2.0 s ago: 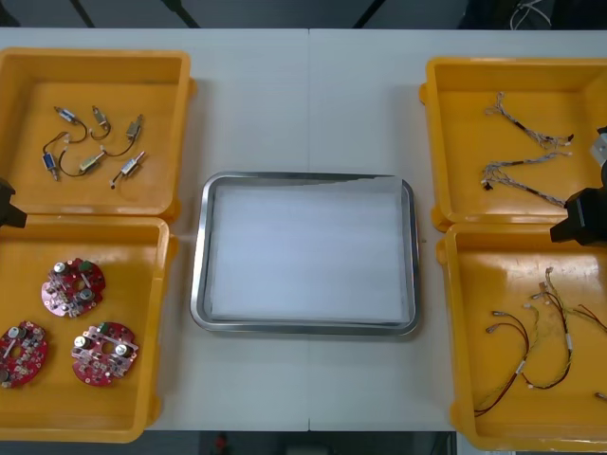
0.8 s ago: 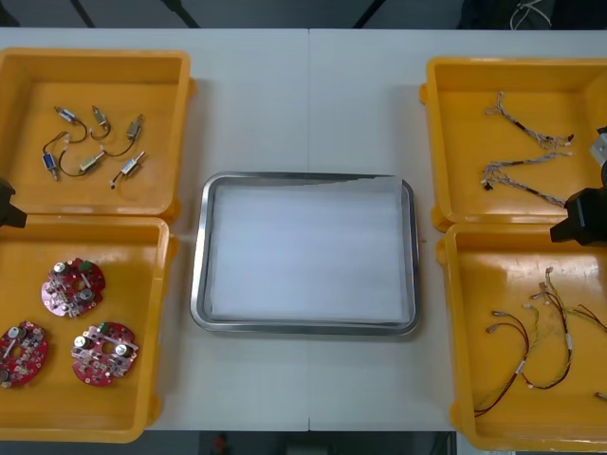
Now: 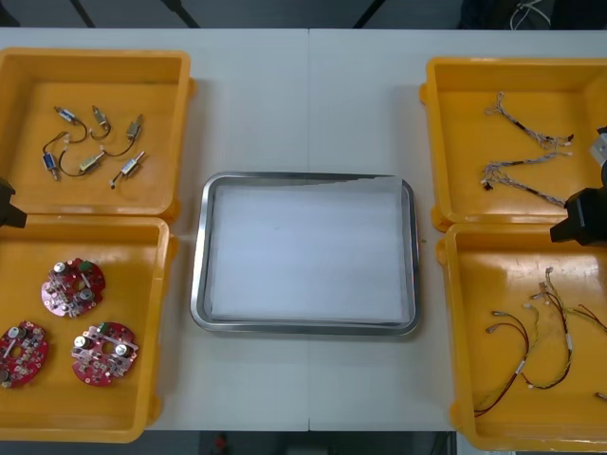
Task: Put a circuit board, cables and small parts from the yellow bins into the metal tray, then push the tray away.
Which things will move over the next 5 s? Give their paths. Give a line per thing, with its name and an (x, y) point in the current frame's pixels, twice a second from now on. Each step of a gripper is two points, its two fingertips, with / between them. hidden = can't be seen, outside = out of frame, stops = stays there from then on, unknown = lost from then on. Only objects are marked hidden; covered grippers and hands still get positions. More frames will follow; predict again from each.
left gripper: (23, 226)/(26, 216) (23, 226)/(26, 216) (23, 226)/(26, 216) (15, 227)/(18, 217) (7, 227)/(9, 217) outside outside outside outside (2, 339)/(32, 318) (3, 344)/(31, 324)
right gripper: (553, 240)/(551, 230) (553, 240)/(551, 230) (553, 240)/(551, 230) (559, 267)/(555, 257) (565, 294)/(559, 283) (583, 323)/(574, 312) (597, 346)/(586, 336) outside outside outside outside

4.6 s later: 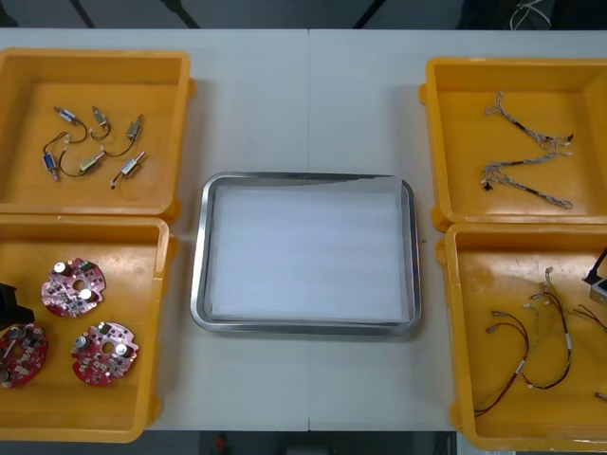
round red circuit board: (18, 354) (18, 355) (17, 356) (14, 355) (10, 353) hidden hidden (64, 250) (175, 252) (213, 267) (243, 279)
red, black and yellow cable: (601, 339) (601, 339) (601, 339) (601, 340) (600, 340) (595, 338) (594, 320) (598, 296) (592, 275) (572, 237) (553, 206)
left gripper: (2, 339)/(32, 318) (4, 345)/(31, 326) (5, 351)/(30, 334) (5, 347)/(25, 334) (5, 343)/(21, 332) outside outside (60, 241)/(78, 226) (168, 242)/(184, 227) (206, 260)/(221, 247) (237, 275)/(252, 262)
right gripper: outside outside outside outside (605, 362)/(602, 350) (605, 359)/(600, 347) outside outside outside outside (575, 226)/(572, 217)

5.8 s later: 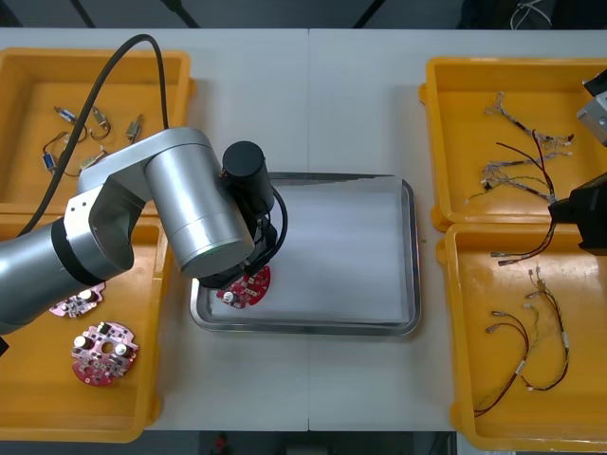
red, black and yellow cable: (531, 197) (529, 198) (528, 198) (470, 222) (381, 256) (353, 252) (349, 250) (344, 249) stops
left gripper: (235, 277)/(254, 262) (223, 272)/(260, 248) (147, 191)/(193, 173) (46, 150)/(91, 136) (0, 129)/(36, 115) (0, 116)/(4, 99) (0, 123)/(19, 111) (0, 131)/(34, 123) (7, 135)/(40, 126) (15, 138)/(45, 128) (28, 151)/(54, 142)
right gripper: (552, 216)/(549, 207) (550, 216)/(547, 207) (550, 216)/(547, 207) (493, 232)/(487, 223) (408, 268)/(404, 259) (370, 248)/(367, 239) (365, 245)/(362, 235) (360, 241)/(358, 232) (367, 240)/(360, 225) (377, 240)/(364, 218) (364, 245)/(353, 223)

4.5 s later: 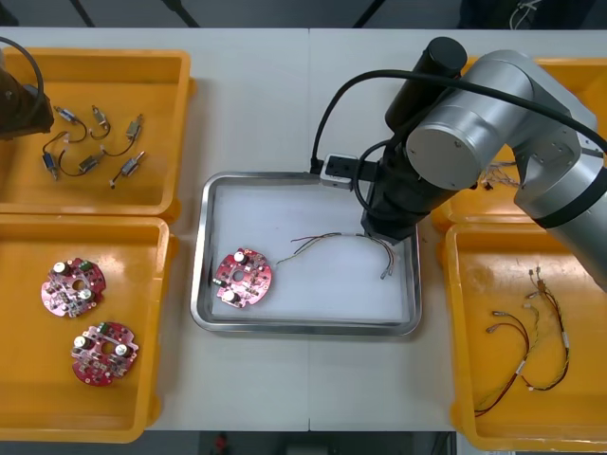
red, black and yellow cable: (343, 247) (343, 247) (343, 247) (342, 251) (340, 255) (340, 249) (342, 264) (344, 279) (343, 290) stops
small blue solenoid with wire: (50, 158) (50, 158) (50, 158) (50, 158) (49, 159) (47, 157) (39, 153) (32, 149) (54, 143) (105, 141) (118, 150)
left gripper: (15, 138)/(45, 128) (28, 151)/(54, 142) (38, 163)/(59, 156) (43, 169)/(59, 163) (44, 168)/(55, 165) (42, 167)/(53, 164) (35, 163)/(46, 160) (28, 158)/(40, 155) (51, 153)/(64, 149) (100, 151)/(113, 144) (113, 155)/(127, 147)
right gripper: (377, 240)/(364, 218) (364, 245)/(353, 223) (355, 246)/(348, 228) (351, 247)/(347, 235) (349, 247)/(347, 239) (349, 239)/(348, 232) (352, 255)/(350, 248) (354, 271)/(352, 264) (350, 282)/(348, 275) (349, 282)/(347, 275) (348, 283)/(342, 268)

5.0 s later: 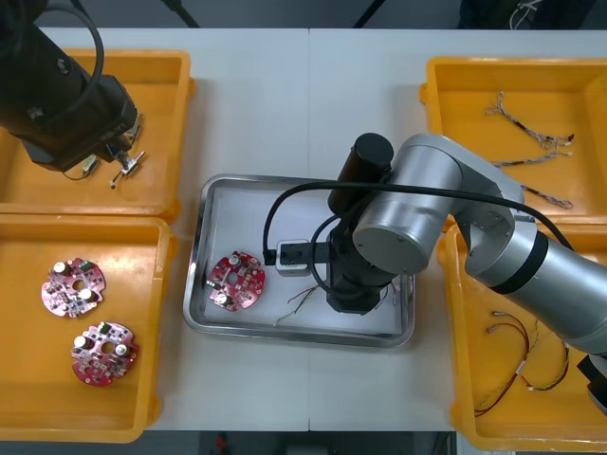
small blue solenoid with wire: (118, 150) (118, 150) (117, 149) (117, 149) (117, 149) (117, 149) (129, 155) (169, 176) hidden hidden hidden
left gripper: (113, 155)/(127, 147) (113, 156)/(127, 147) (111, 155)/(125, 146) (111, 155)/(125, 146) (111, 155)/(125, 146) (111, 155)/(126, 146) (123, 161)/(137, 152) (177, 186)/(189, 180) (227, 206)/(239, 202) (240, 214)/(252, 212) (243, 221)/(254, 220)
right gripper: (348, 283)/(342, 268) (351, 286)/(340, 265) (389, 248)/(371, 239) (447, 176)/(423, 171) (538, 154)/(502, 151) (583, 171)/(553, 173) (581, 175)/(553, 177) (563, 195)/(539, 193) (553, 201)/(534, 195) (548, 205)/(535, 197) (539, 204)/(527, 199)

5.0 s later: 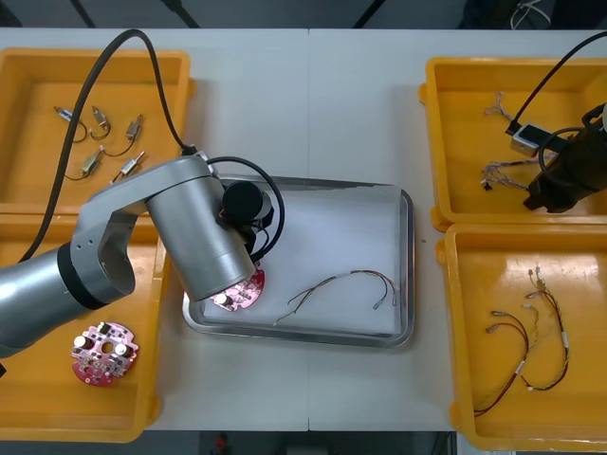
twisted grey cable: (524, 188) (523, 187) (533, 174) (531, 165) (476, 168) (421, 172) (364, 205) (343, 223) (332, 230) stops
left gripper: (243, 221)/(254, 220) (236, 222)/(261, 218) (174, 174)/(200, 154) (113, 132)/(141, 99) (58, 108)/(86, 78) (3, 84)/(30, 57) (24, 82)/(47, 55) (26, 94)/(53, 69) (31, 99)/(59, 75) (28, 110)/(57, 86) (32, 120)/(61, 97)
right gripper: (539, 204)/(527, 199) (534, 192)/(529, 187) (543, 180)/(539, 174) (540, 171)/(535, 165) (486, 174)/(481, 168) (432, 177)/(427, 171) (375, 209)/(370, 202) (354, 225)/(350, 219) (343, 232)/(341, 224) (351, 239)/(346, 217) (391, 221)/(377, 210)

